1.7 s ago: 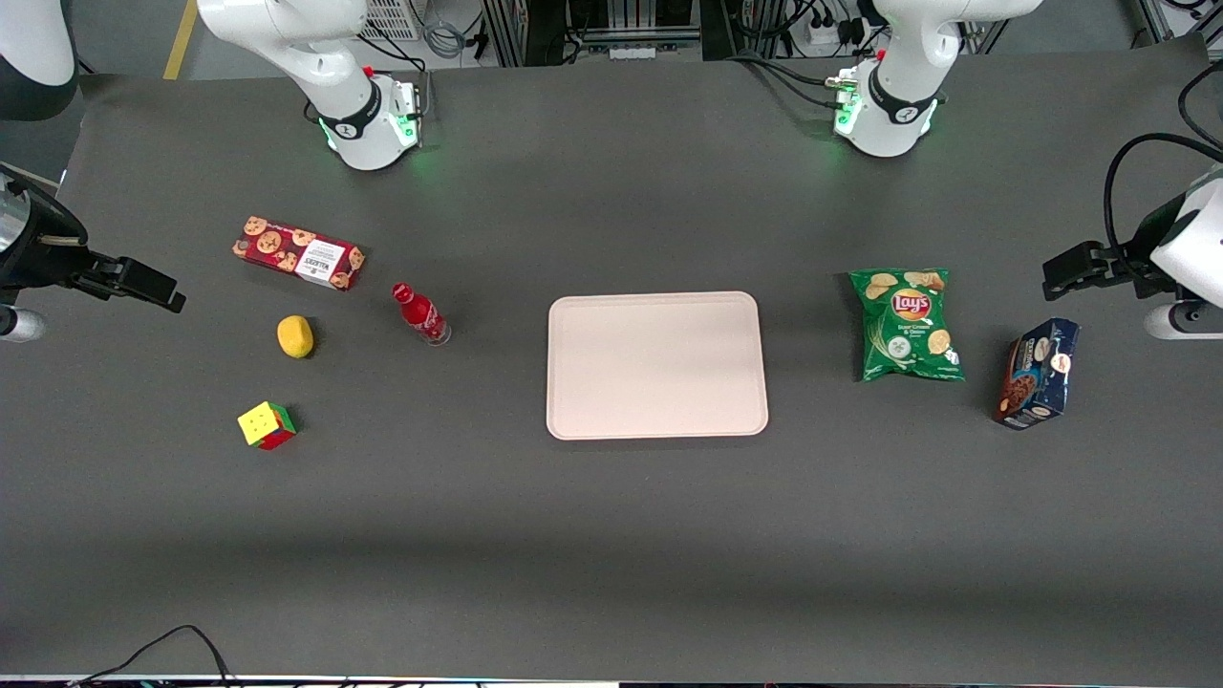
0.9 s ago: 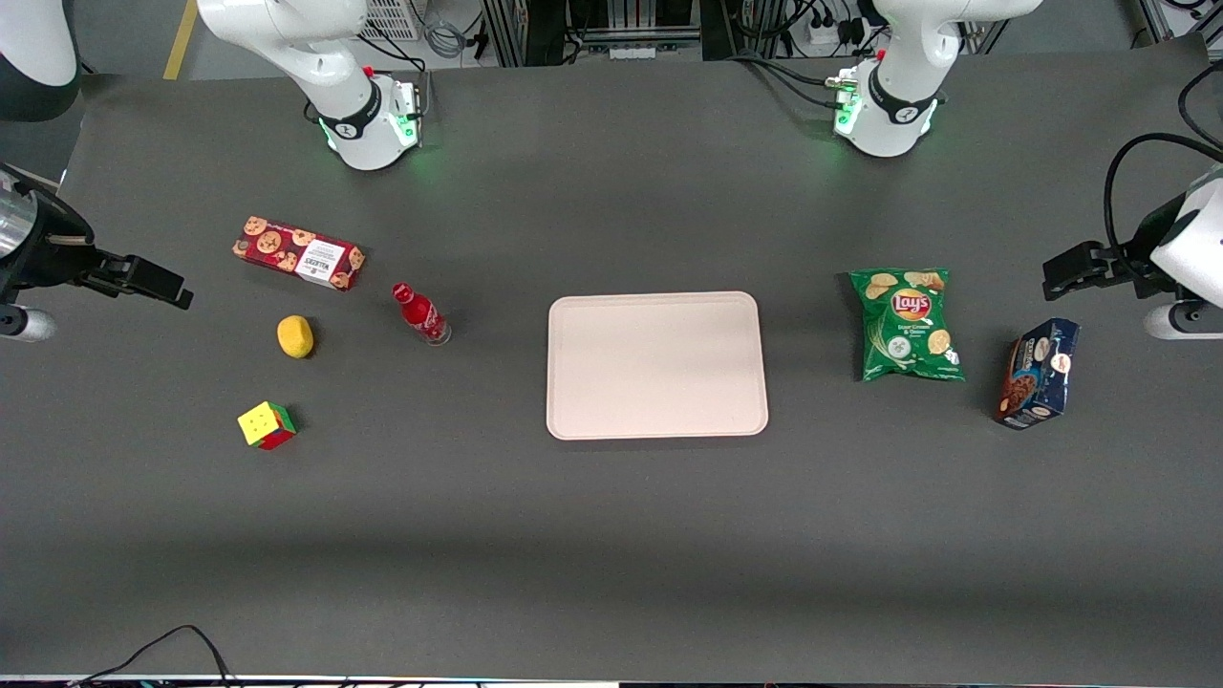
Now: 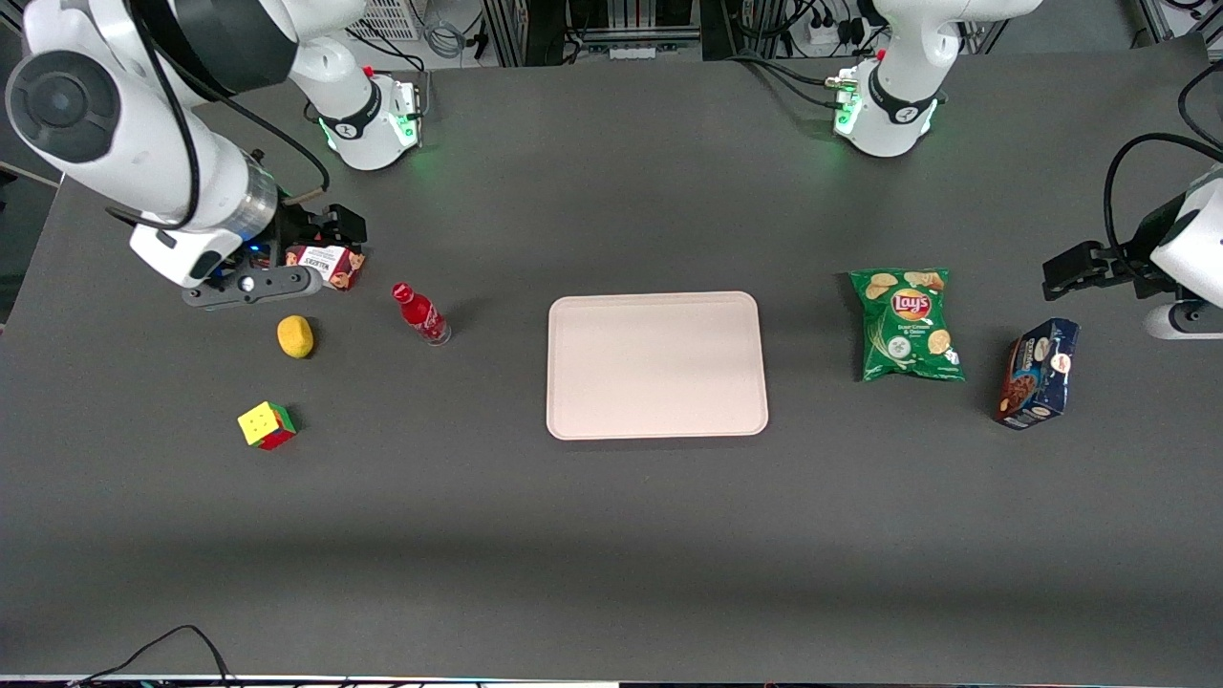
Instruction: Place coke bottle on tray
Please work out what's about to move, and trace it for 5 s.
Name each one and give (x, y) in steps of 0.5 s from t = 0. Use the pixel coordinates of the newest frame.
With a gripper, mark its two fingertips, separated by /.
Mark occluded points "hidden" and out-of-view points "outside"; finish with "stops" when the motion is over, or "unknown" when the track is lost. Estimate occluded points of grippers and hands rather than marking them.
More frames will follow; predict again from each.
red coke bottle: (422, 315) (422, 315) (422, 315) (422, 315) (422, 315) (422, 315) (422, 315) (421, 314) (419, 312) (443, 305) (486, 292)
gripper: (287, 258)/(356, 247) (333, 295)/(394, 285) (361, 299)/(416, 289) (369, 298)/(421, 288) (379, 299)/(430, 288) (384, 303)/(435, 292) (386, 303)/(435, 292) (400, 303)/(425, 297) (400, 303)/(425, 298) (379, 292)/(407, 285) (353, 276)/(385, 268)

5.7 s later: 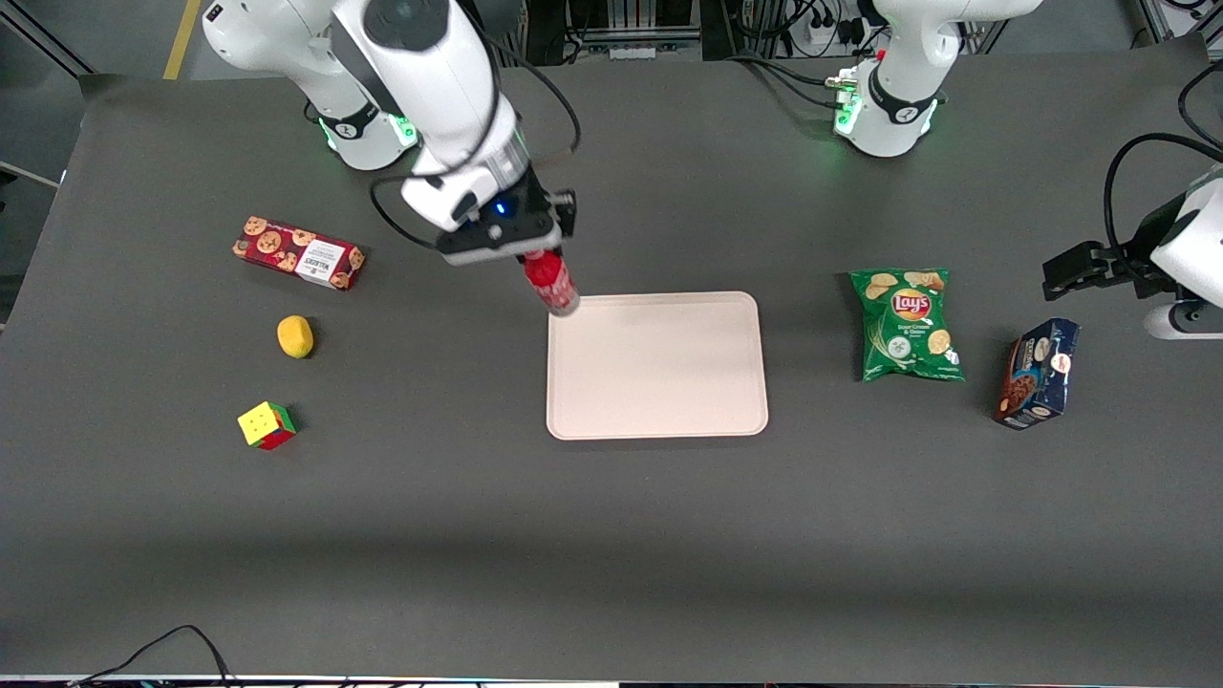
red coke bottle: (547, 275) (577, 342) stops
gripper: (525, 255)/(557, 250) (564, 331)/(591, 327) (564, 339)/(591, 336) (563, 340)/(590, 337) (563, 341)/(590, 338) (550, 342)/(605, 336) (550, 332)/(609, 319) (409, 261)/(478, 248) (326, 261)/(394, 257) (220, 268)/(286, 268) (184, 270)/(252, 281)

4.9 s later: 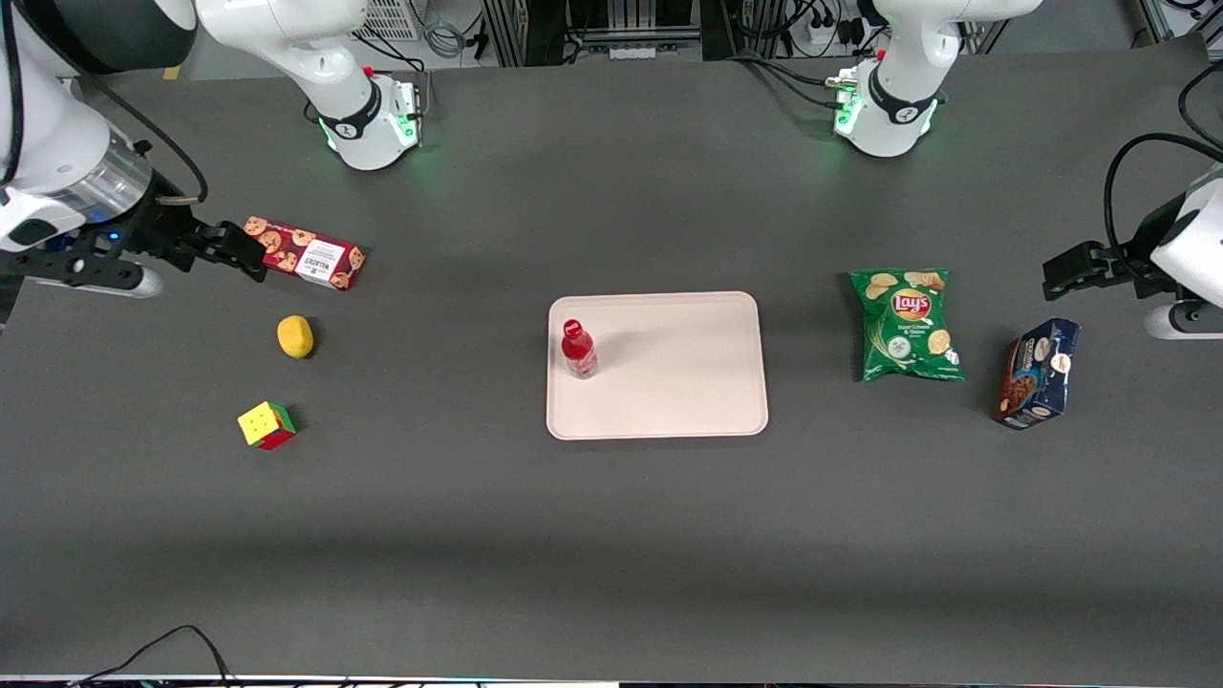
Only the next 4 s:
gripper: (194, 266)/(262, 275) (186, 282)/(252, 294) (183, 286)/(248, 299) (178, 289)/(241, 304) (175, 290)/(237, 305) (168, 292)/(230, 308) (164, 285)/(227, 297) (161, 293)/(227, 296) (159, 296)/(226, 297)

